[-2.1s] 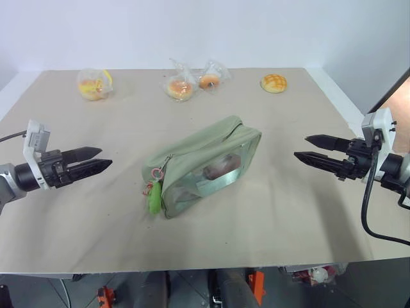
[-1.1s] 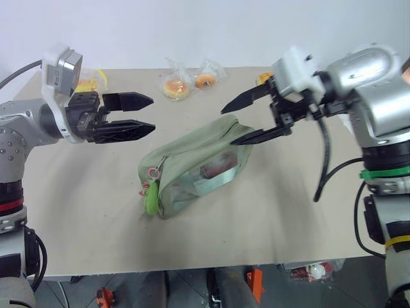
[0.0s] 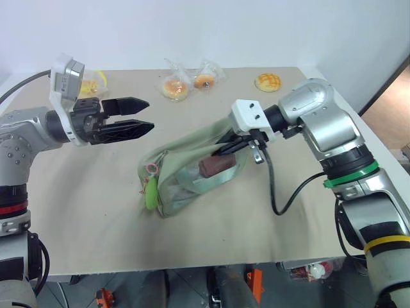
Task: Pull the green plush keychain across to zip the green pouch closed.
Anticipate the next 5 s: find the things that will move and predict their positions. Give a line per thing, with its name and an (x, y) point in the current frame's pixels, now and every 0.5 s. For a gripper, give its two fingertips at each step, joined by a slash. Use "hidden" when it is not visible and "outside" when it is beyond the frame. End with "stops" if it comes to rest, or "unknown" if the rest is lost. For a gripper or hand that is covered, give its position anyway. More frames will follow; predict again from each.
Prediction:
green zippered pouch: (196, 166) (206, 151) (214, 142) (213, 143) (212, 144) stops
green plush keychain: (151, 192) (153, 162) (156, 145) (154, 145) (153, 145) stops
left gripper: (150, 104)/(154, 125) (149, 107)/(155, 127) (146, 111)/(152, 130) (140, 116)/(146, 133) (134, 121)/(140, 137) (135, 129)/(140, 146) (150, 121)/(153, 144) (148, 128)/(153, 150) (144, 138)/(153, 156) (141, 147)/(152, 162) (147, 151)/(149, 153)
right gripper: (215, 143)/(211, 155) (220, 123)/(215, 136) (231, 111)/(225, 126) (245, 108)/(240, 126) (258, 106)/(255, 127) (265, 121)/(261, 141) (262, 124)/(258, 143) (263, 125)/(257, 139) (263, 126)/(257, 137) stops

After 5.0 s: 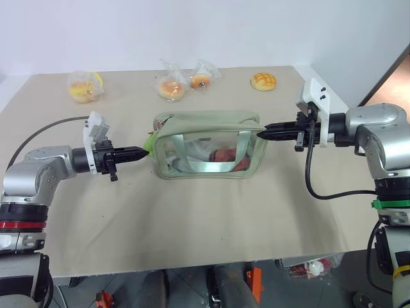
green plush keychain: (151, 144) (149, 94) (192, 88) (206, 112) (190, 107) (190, 107) (190, 107) (189, 110) (188, 117) (187, 122) (187, 126)
left gripper: (147, 151)/(149, 153) (143, 101)/(145, 103) (181, 90)/(183, 92) (194, 103)/(195, 107) (153, 81)/(161, 98) (152, 114)/(157, 125) (158, 134)/(161, 138) (162, 143)/(164, 144) (163, 145)/(166, 147) (165, 148)/(167, 150) (164, 150)/(166, 152)
right gripper: (264, 126)/(256, 135) (263, 127)/(255, 135) (263, 127)/(256, 135) (263, 129)/(256, 137) (262, 128)/(254, 136) (262, 128)/(254, 136) (261, 128)/(254, 136) (253, 118)/(245, 129) (231, 94)/(226, 112) (220, 78)/(216, 99) (206, 103)/(206, 121)

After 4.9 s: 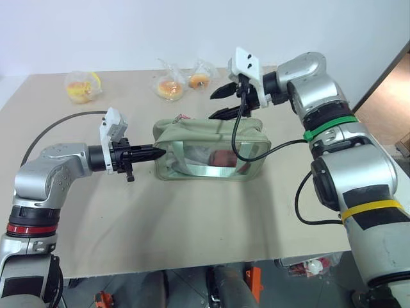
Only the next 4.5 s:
green plush keychain: (187, 124) (188, 131) (186, 130) (191, 119) (213, 88) (286, 96) (284, 142) hidden hidden hidden
left gripper: (164, 150)/(167, 152) (162, 150)/(165, 151) (161, 150)/(163, 152) (161, 150)/(163, 151) (165, 146)/(168, 148) (165, 148)/(167, 150) (161, 149)/(163, 150) (161, 149)/(163, 151) (156, 149)/(159, 152) (140, 142)/(147, 153)
right gripper: (210, 98)/(208, 118) (192, 122)/(199, 134) (183, 122)/(190, 131) (189, 116)/(191, 119) (215, 80)/(216, 86) (290, 92)/(291, 97) (287, 139)/(288, 142) (267, 155)/(266, 161) (268, 146)/(262, 162) (291, 127)/(286, 146)

